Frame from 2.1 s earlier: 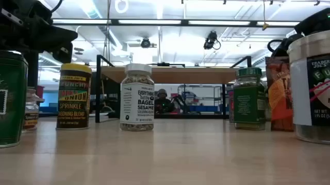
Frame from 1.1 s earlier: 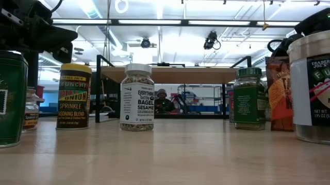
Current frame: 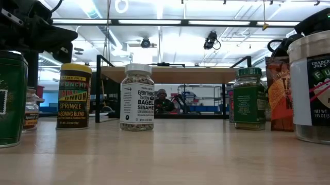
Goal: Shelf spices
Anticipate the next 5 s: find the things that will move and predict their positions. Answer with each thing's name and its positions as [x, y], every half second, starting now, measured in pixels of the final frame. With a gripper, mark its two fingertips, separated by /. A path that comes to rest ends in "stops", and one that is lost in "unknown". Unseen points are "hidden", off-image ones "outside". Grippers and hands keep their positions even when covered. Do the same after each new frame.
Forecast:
robot's right gripper: [267, 93]/[267, 94] [267, 93]/[267, 94] [267, 93]/[267, 94] [267, 93]/[267, 94] [267, 93]/[267, 94] [267, 93]/[267, 94] [267, 93]/[267, 94] [267, 93]/[267, 94] [267, 93]/[267, 94] [270, 82]/[270, 83] [289, 45]/[289, 45]

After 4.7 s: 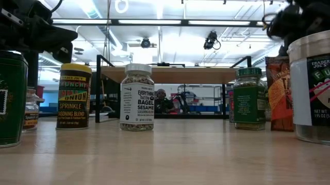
orange taco mix pouch: [289, 94] [289, 94] [289, 94] [289, 94] [289, 94] [285, 78] [270, 55] [245, 55] [220, 55] [213, 56] [217, 57]
robot's right gripper: [274, 68]/[274, 68] [303, 47]/[303, 47] [316, 52]/[314, 54] [317, 47]/[303, 56] [299, 62]/[287, 67] [285, 58]/[285, 58] [251, 8]/[250, 8] [210, 17]/[210, 17] [203, 39]/[203, 39] [212, 45]/[212, 45] [215, 46]/[215, 46]

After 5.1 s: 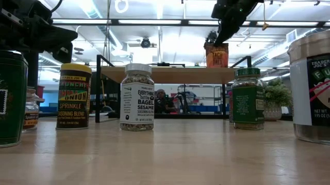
robot's right gripper: [214, 46]/[214, 46] [214, 45]/[214, 46] [216, 39]/[215, 40] [260, 20]/[259, 24] [294, 16]/[293, 20] [297, 50]/[297, 50] [270, 37]/[270, 37] [256, 35]/[256, 35] [232, 28]/[231, 29] [231, 45]/[222, 46] [262, 68]/[227, 69]

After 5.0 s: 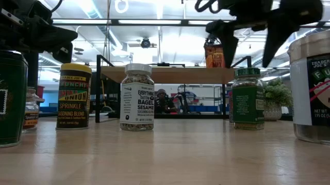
green-lidded spice jar: [248, 99] [248, 99] [250, 99] [246, 82] [227, 43] [223, 44] [226, 51] [228, 54] stops
robot's right gripper: [262, 68]/[227, 69] [262, 83]/[230, 84] [257, 82]/[235, 83] [253, 66]/[232, 69] [231, 21]/[217, 27] [223, 33]/[216, 37] [224, 40]/[220, 44] [227, 45]/[222, 50] [223, 42]/[219, 47] [224, 25]/[219, 32] outside/[245, 1]

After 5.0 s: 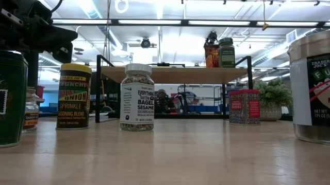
robot's right gripper: outside/[245, 1] [298, 29]/[298, 29] [313, 62]/[313, 62] [321, 90]/[321, 90] [326, 82]/[326, 82] [312, 79]/[312, 79] [283, 71]/[284, 71] [254, 80]/[266, 82] [230, 79]/[252, 80] [232, 89]/[252, 87] [237, 98]/[258, 96]

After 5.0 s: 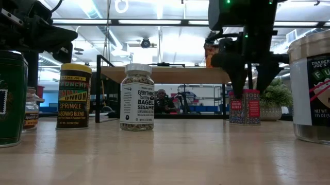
red smoked paprika tin: [244, 107] [244, 107] [243, 106] [218, 67] [191, 39] [186, 44] [184, 54] [186, 58] [186, 59] [189, 62] [191, 64]
robot's right gripper: [237, 98]/[258, 96] [237, 98]/[253, 96] [238, 97]/[253, 96] [216, 51]/[228, 59] [190, 19]/[197, 28] [189, 36]/[191, 39] [187, 46]/[186, 47] [188, 51]/[187, 50] [189, 53]/[188, 53] stops

